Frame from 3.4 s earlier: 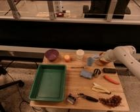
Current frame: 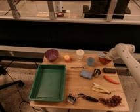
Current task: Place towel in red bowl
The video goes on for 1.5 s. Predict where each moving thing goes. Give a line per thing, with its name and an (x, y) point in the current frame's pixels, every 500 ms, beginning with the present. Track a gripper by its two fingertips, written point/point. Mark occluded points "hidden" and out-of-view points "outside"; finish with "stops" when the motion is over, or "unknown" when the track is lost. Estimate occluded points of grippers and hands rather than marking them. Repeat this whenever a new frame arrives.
small light blue towel: (102, 55) (103, 56) (104, 56) (103, 58)
robot's right gripper: (106, 57)/(107, 54) (106, 58)/(108, 54) (107, 60)/(110, 53) (105, 61)/(110, 50)

